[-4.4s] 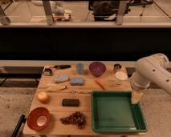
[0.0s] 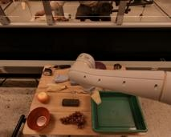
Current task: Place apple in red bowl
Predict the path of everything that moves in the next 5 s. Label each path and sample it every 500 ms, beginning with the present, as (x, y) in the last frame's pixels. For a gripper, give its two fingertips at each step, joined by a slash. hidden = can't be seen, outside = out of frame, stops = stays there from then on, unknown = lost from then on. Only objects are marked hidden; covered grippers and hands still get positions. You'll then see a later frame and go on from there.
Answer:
robot's right gripper: (99, 101)/(86, 85) (93, 100)/(80, 85) (91, 99)/(79, 85) (82, 99)/(70, 86) (75, 99)/(63, 86) (73, 99)/(60, 86) (69, 98)/(56, 86) (67, 99)/(53, 86) (63, 100)/(50, 88) (61, 100)/(46, 89) (56, 103)/(40, 92)

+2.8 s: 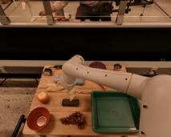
robot's right gripper: (71, 98)/(57, 86) (67, 98)/(54, 86) (64, 100)/(51, 87) (62, 100)/(48, 88) (58, 101)/(42, 90) (54, 104)/(37, 94) (52, 102)/(34, 95) (49, 102)/(31, 96) (48, 102)/(29, 97) (47, 100)/(28, 98) (45, 99)/(30, 97)

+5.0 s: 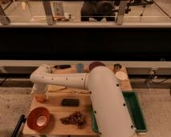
red-yellow apple: (41, 97) (41, 96) (43, 93) (43, 93) (43, 93) (43, 94) (43, 98) (43, 104) (42, 108) (38, 112) (35, 115)
robot's right gripper: (45, 99)/(30, 97) (41, 97)/(37, 96) (42, 94)/(40, 94) (42, 93)/(40, 93) (42, 93)/(40, 92) (43, 94)/(41, 93) (43, 97)/(41, 97) (42, 102)/(40, 102) (42, 107)/(39, 107) (38, 111)/(36, 111) (36, 115)/(32, 114)

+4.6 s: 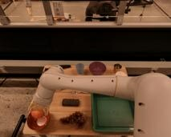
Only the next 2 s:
red-yellow apple: (37, 113) (35, 116) (36, 117) (37, 118) (38, 119)
robot's right gripper: (37, 112)/(35, 112) (36, 116)/(30, 115) (41, 118)/(21, 115) (44, 114)/(21, 109) (44, 112)/(21, 108)

